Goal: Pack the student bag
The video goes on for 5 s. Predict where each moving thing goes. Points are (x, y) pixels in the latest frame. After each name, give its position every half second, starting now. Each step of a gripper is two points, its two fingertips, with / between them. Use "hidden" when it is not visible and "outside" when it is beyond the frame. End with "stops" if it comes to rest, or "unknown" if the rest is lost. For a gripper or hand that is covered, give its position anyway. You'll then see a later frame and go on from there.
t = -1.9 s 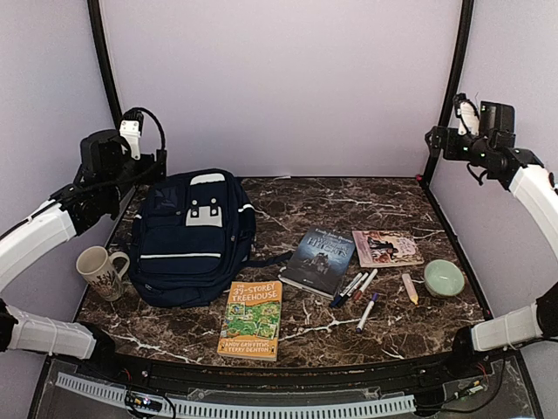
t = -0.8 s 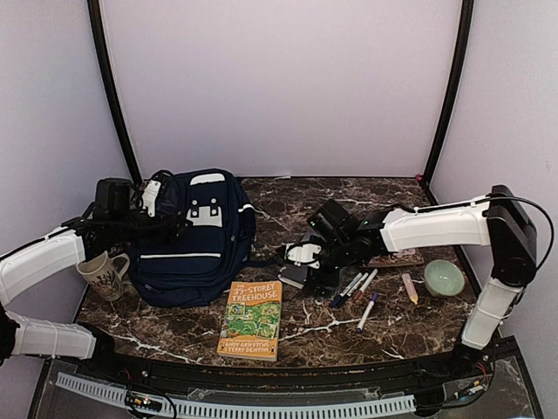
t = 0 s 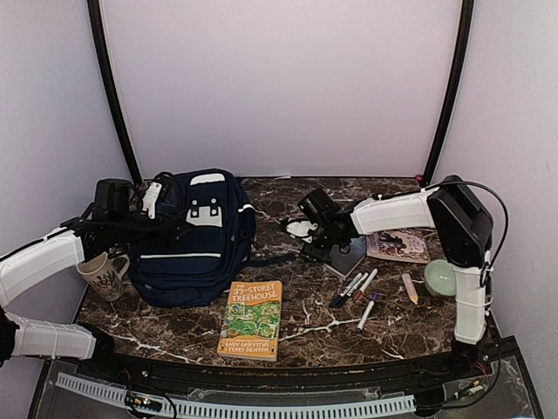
orange Treehouse book: (251, 319) (251, 319) (251, 319) (251, 319) (256, 319) (276, 318) (287, 317) (291, 318) (292, 322) (293, 322) (285, 311)
dark blue book: (338, 248) (355, 238) stops
pink illustrated book: (397, 244) (412, 240) stops
left gripper: (191, 225)/(188, 231) (191, 225)/(188, 231) (210, 256)/(204, 264) (229, 290)/(222, 298) (251, 322)/(245, 327) (271, 319)/(268, 325) (277, 324)/(273, 330) (281, 325)/(277, 330) (284, 317)/(279, 322) (284, 316)/(279, 322) (286, 285)/(281, 293)
right gripper: (302, 254)/(314, 260) (317, 244)/(329, 251) (324, 262)/(336, 267) (328, 277)/(341, 280) (323, 282)/(335, 285) (312, 292)/(324, 295) (314, 297)/(324, 301) (313, 300)/(321, 304) (309, 298)/(316, 302) (310, 298)/(316, 301) (304, 295)/(311, 298)

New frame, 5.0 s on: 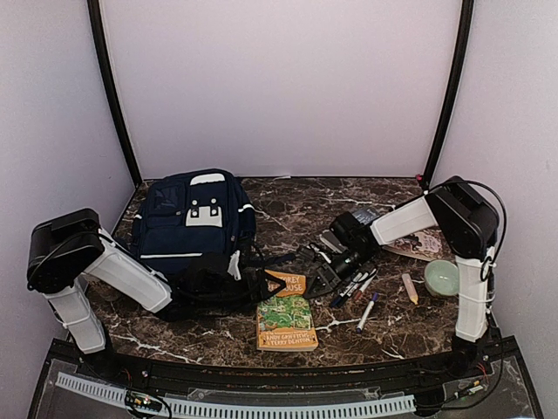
orange Treehouse book: (285, 311) (286, 309) (284, 288) (286, 260) (299, 213) (292, 195) (290, 194) (292, 193) (291, 195) (298, 194) (335, 213)
left gripper: (286, 284)/(281, 292) (273, 285)/(271, 292) (276, 263)/(273, 267) (280, 234)/(277, 238) (284, 184)/(282, 188) (272, 168)/(270, 172) (271, 166)/(268, 170) (271, 167)/(268, 171) (269, 170)/(267, 174) (269, 178)/(265, 183) (236, 227)/(227, 233)
right gripper: (304, 295)/(311, 298) (305, 295)/(312, 298) (322, 269)/(332, 271) (330, 246)/(342, 249) (327, 219)/(338, 224) (325, 209)/(332, 215) (312, 204)/(319, 210) (313, 202)/(319, 207) (311, 202)/(316, 206) (315, 201)/(318, 205) (351, 220)/(354, 224)

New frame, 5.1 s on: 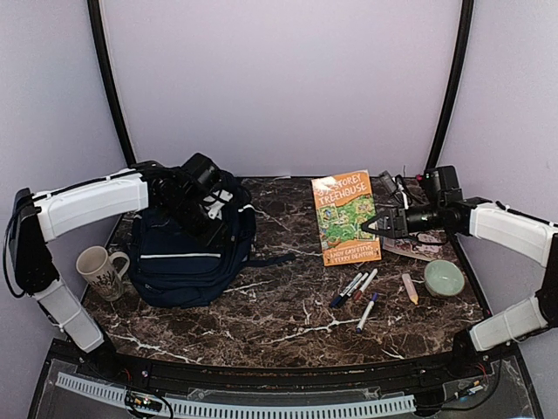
navy backpack: (192, 237) (192, 238) (196, 239) (212, 243) (216, 244) stops
left gripper: (227, 242)/(216, 247) (231, 273)/(219, 281) (244, 273)/(235, 278) (270, 257)/(266, 260) (274, 253)/(270, 256) (271, 267)/(262, 272) (258, 283)/(246, 289) (255, 287)/(243, 293) (253, 287)/(242, 294) (257, 290)/(248, 295) (260, 272)/(254, 275)

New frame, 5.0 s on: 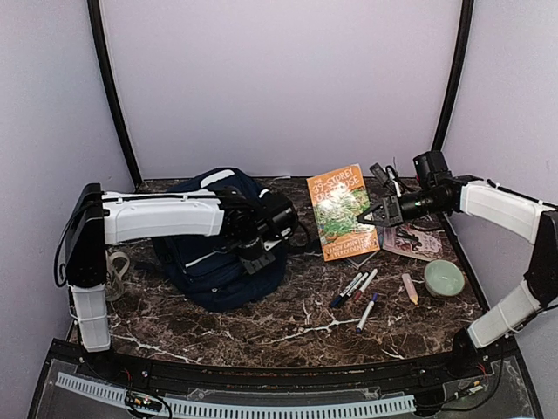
navy backpack: (220, 241) (223, 231) (225, 235) (229, 238) (233, 240) (237, 242) (237, 243) (241, 252) (254, 253) (257, 258) (257, 259)
orange Treehouse book: (343, 213) (316, 261) (281, 267) (269, 261) (267, 258) (266, 254) (262, 254) (248, 260) (259, 260) (263, 266) (263, 266)
left gripper: (261, 270)/(255, 273) (257, 239)/(252, 242) (261, 241)/(256, 244) (259, 240)/(255, 242) (251, 230)/(247, 233) (243, 220)/(239, 223) (245, 215)/(241, 219) (258, 232)/(254, 236) (258, 232)/(254, 235) (259, 238)/(255, 242) (259, 238)/(255, 242)
right gripper: (357, 218)/(361, 222) (331, 261)/(335, 264) (294, 259)/(298, 262) (280, 252)/(284, 255) (276, 257)/(280, 260) (272, 261)/(277, 264) (268, 261)/(273, 264) (256, 255)/(260, 259) (271, 258)/(279, 263) (289, 287)/(299, 290) (286, 298)/(297, 302)

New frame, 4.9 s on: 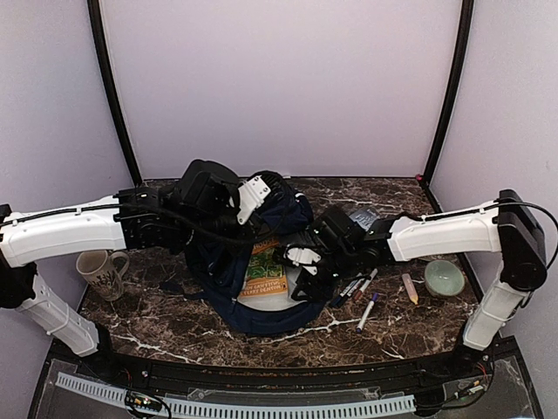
navy backpack: (257, 259) (256, 259) (256, 258) (257, 256) (258, 256) (256, 256) (251, 254) (247, 250) stops
orange Treehouse book: (263, 266) (262, 266) (259, 252) (257, 243) (256, 242) (253, 241) (251, 238) (249, 236) (249, 236) hidden hidden
left gripper: (259, 238)/(255, 242) (259, 238)/(255, 242) (259, 240)/(255, 244) (262, 243)/(257, 247) (264, 246)/(259, 251) (258, 250)/(252, 256) (242, 261)/(232, 275) (214, 307)/(206, 318) (217, 307)/(210, 316) (220, 310)/(212, 319) (216, 304)/(210, 313)
right gripper: (292, 297)/(303, 300) (268, 303)/(278, 306) (269, 289)/(280, 293) (283, 265)/(293, 270) (298, 237)/(307, 243) (284, 230)/(290, 238) (283, 230)/(288, 235) (287, 227)/(291, 232) (288, 228)/(291, 232) (289, 227)/(293, 231) (270, 266)/(283, 269)

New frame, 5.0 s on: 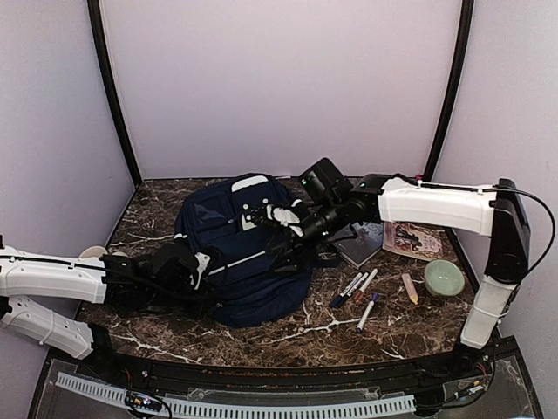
left gripper: (215, 304)/(209, 312) (218, 308)/(213, 316) (214, 307)/(210, 313) (203, 295)/(199, 300) (212, 285)/(207, 290) (216, 297)/(212, 304) (221, 310)/(216, 319) (225, 305)/(219, 314) (211, 299)/(207, 306) (201, 292)/(198, 299) (221, 284)/(216, 293)
right gripper: (268, 271)/(282, 273) (271, 295)/(285, 296) (272, 292)/(282, 294) (267, 290)/(278, 292) (269, 288)/(279, 290) (263, 295)/(273, 297) (256, 302)/(266, 304) (254, 303)/(264, 306) (254, 303)/(264, 306) (256, 304)/(266, 306) (288, 277)/(298, 280)

